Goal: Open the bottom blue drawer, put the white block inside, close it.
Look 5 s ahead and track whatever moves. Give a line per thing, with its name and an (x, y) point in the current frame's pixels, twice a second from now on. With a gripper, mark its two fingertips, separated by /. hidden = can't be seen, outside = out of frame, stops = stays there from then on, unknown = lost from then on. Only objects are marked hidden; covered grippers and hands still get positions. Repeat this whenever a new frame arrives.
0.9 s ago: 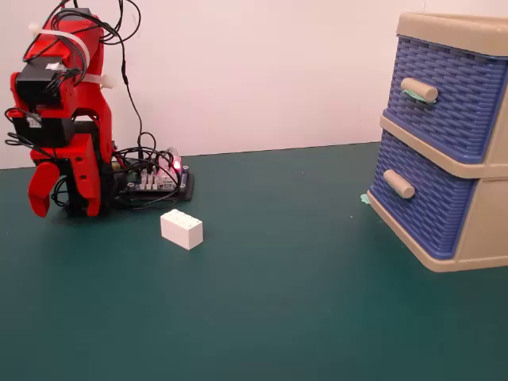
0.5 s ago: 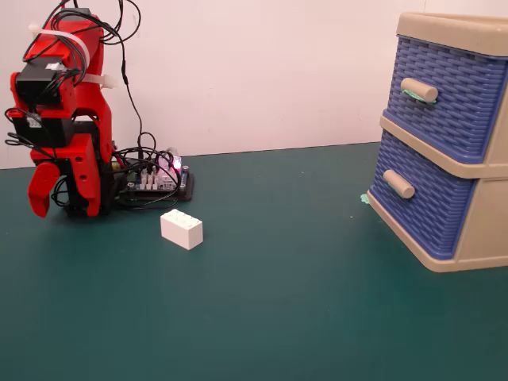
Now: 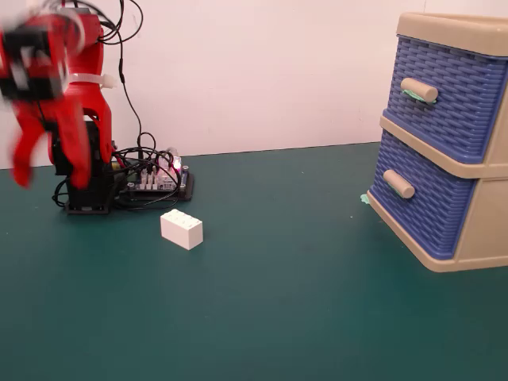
blue woven drawer: (449, 190) (449, 190) (449, 190) (449, 190) (449, 190) (449, 190) (445, 191) (426, 191) (418, 192) (412, 193) (412, 193)
gripper: (34, 197)/(72, 195) (219, 155)/(248, 135) (305, 168)/(311, 137) (343, 202)/(345, 172) (376, 193)/(374, 164) (395, 178)/(393, 157) (396, 179)/(397, 171) (358, 168)/(359, 160) (324, 156)/(327, 138) (202, 112)/(231, 91) (178, 196)/(202, 182)

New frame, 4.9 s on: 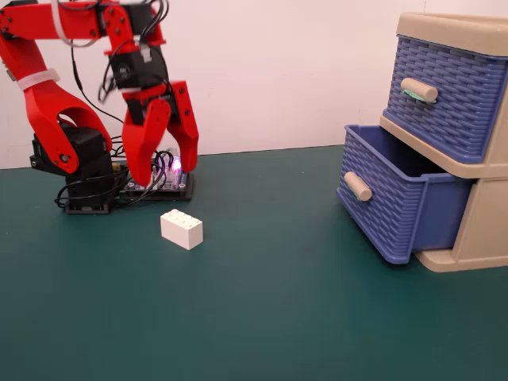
white block: (182, 229) (182, 229) (200, 194) (248, 148) (381, 96) (394, 167) hidden hidden hidden hidden hidden
blue woven drawer: (412, 193) (412, 193) (412, 193) (412, 193) (412, 193) (412, 193) (412, 193) (412, 193) (442, 191) (449, 190) (449, 190)
gripper: (172, 186)/(197, 173) (182, 237)/(206, 223) (198, 229)/(206, 224) (259, 116)/(268, 109) (390, 80)/(397, 69) (402, 95)/(416, 70) (327, 111)/(351, 89) (327, 172)/(352, 157) (384, 179)/(405, 156) (339, 112)/(366, 86) (60, 199)/(102, 195)

